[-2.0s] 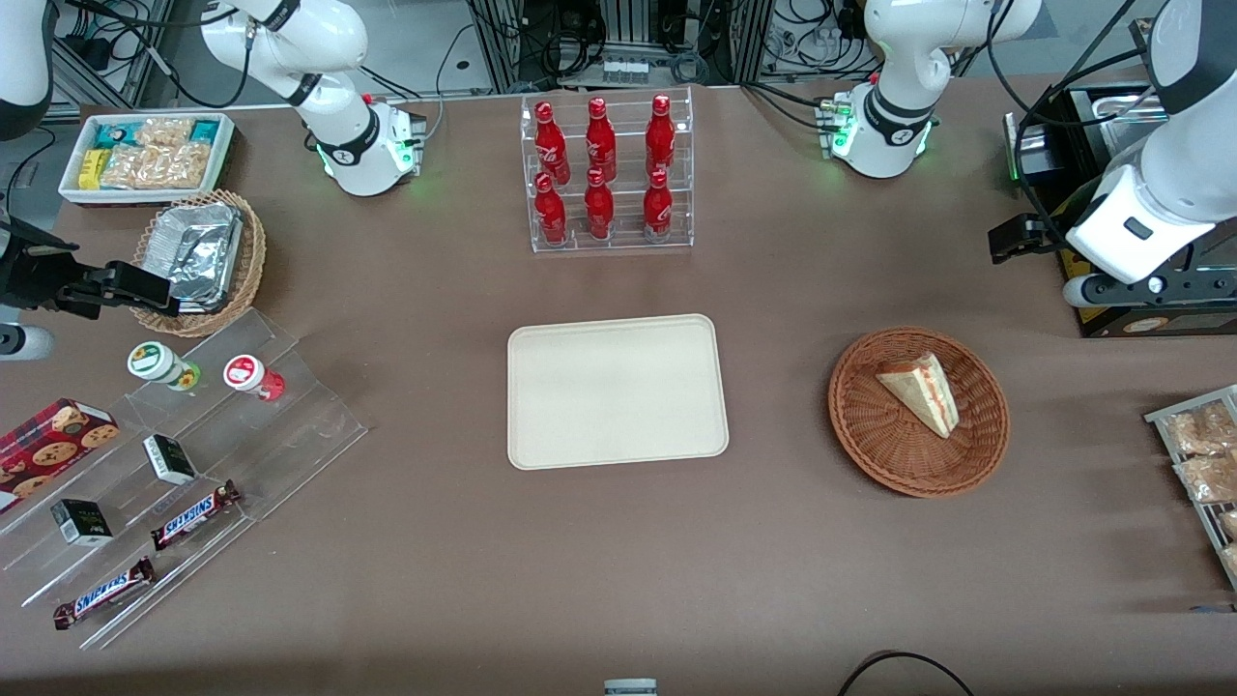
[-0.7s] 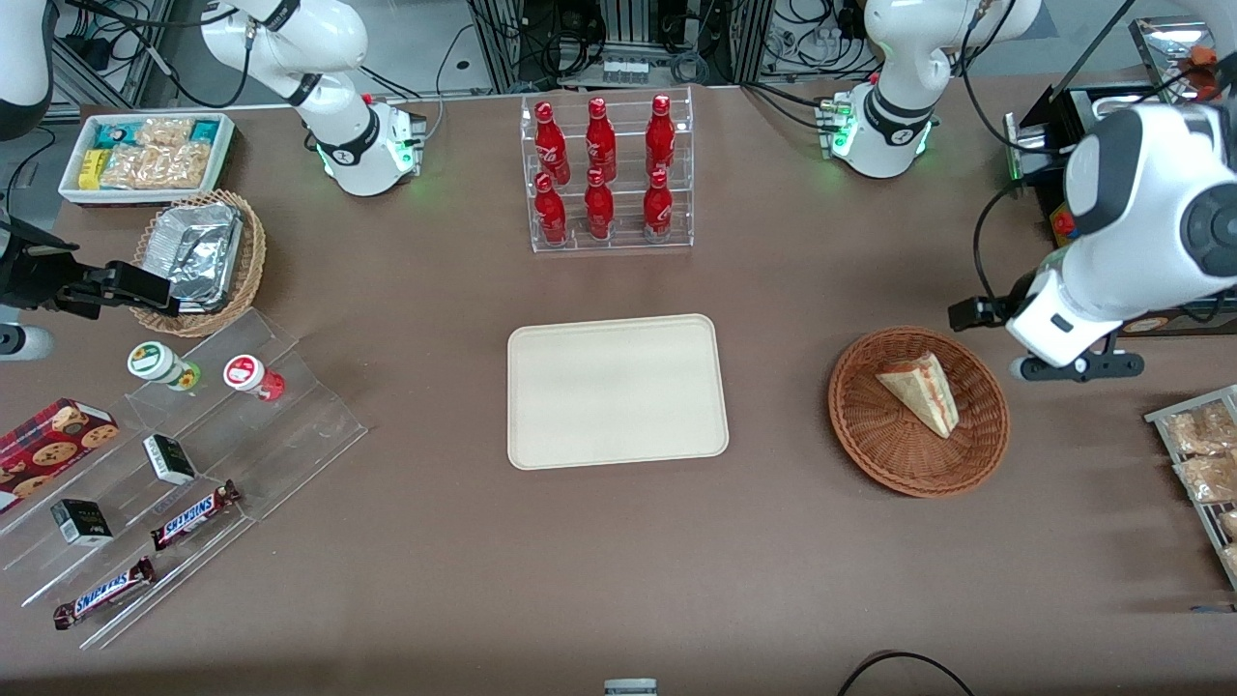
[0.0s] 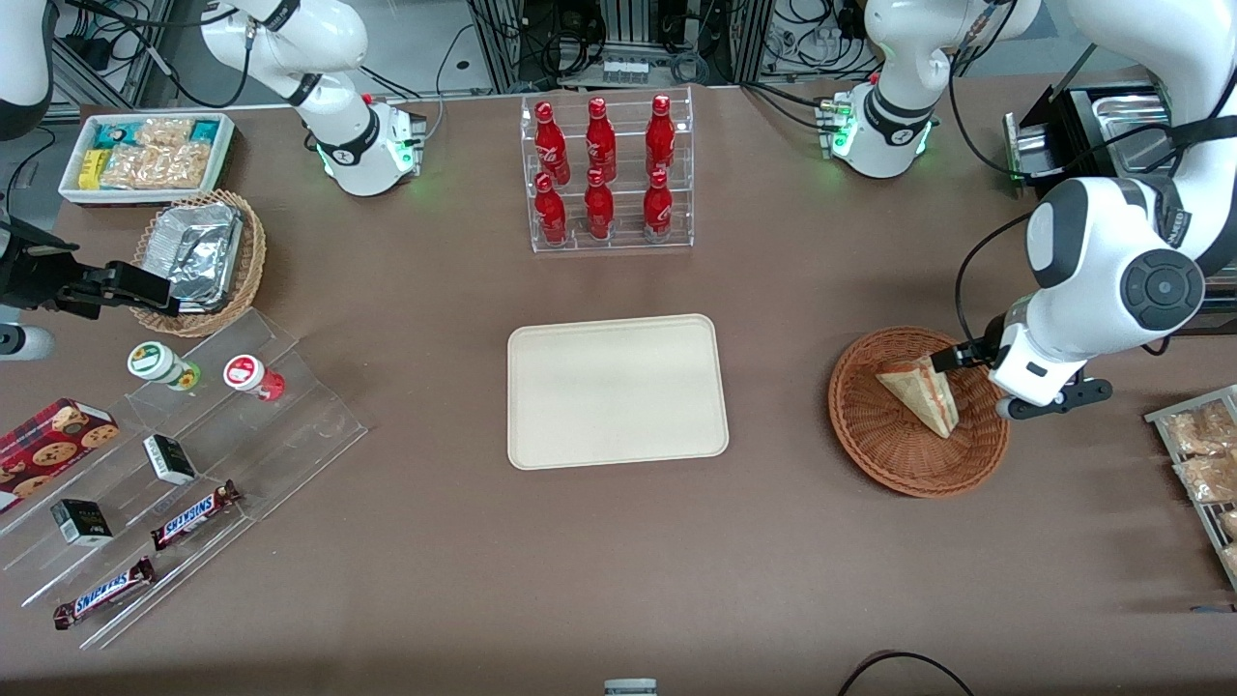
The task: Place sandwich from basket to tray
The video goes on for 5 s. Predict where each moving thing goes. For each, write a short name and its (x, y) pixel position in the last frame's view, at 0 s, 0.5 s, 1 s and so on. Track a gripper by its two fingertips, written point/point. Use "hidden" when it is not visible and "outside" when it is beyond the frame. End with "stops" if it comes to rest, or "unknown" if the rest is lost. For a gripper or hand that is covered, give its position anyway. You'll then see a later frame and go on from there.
triangular sandwich: (922, 392) (922, 392) (922, 392) (922, 392) (922, 392) (919, 392) (900, 392) (829, 386) (720, 369) (643, 365) (620, 376)
gripper: (940, 365)/(997, 351) (930, 385)/(976, 357) (920, 390)/(958, 356) (909, 391)/(945, 357) (904, 388)/(932, 361) (914, 378)/(925, 368) (893, 371)/(900, 366) (817, 357)/(825, 353) (703, 329)/(711, 328) (635, 334)/(643, 333) (607, 349)/(615, 347)

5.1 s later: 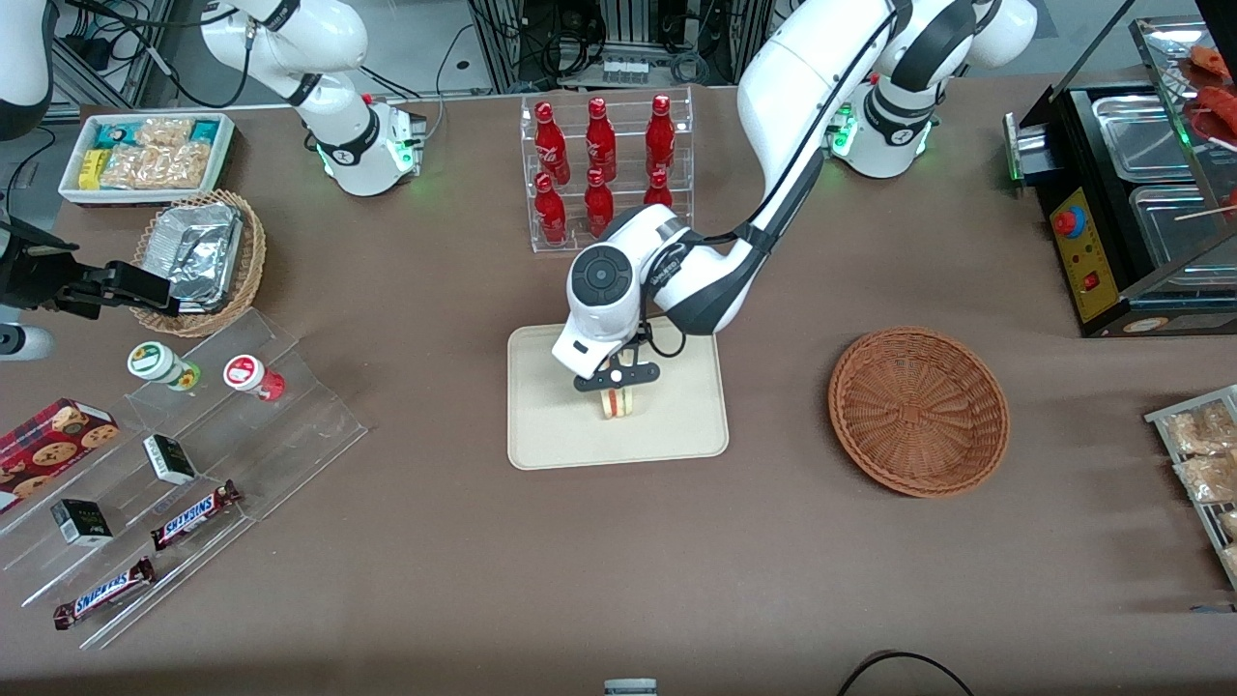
gripper: (607, 352)/(616, 350) (610, 361)/(618, 360) (614, 364)/(622, 362) (599, 371)/(636, 362) (587, 362)/(641, 350) (609, 358)/(666, 350) (694, 375)/(759, 376) (804, 356)/(871, 371) (912, 332)/(984, 347) (972, 304)/(1047, 313) (987, 274)/(1064, 282)

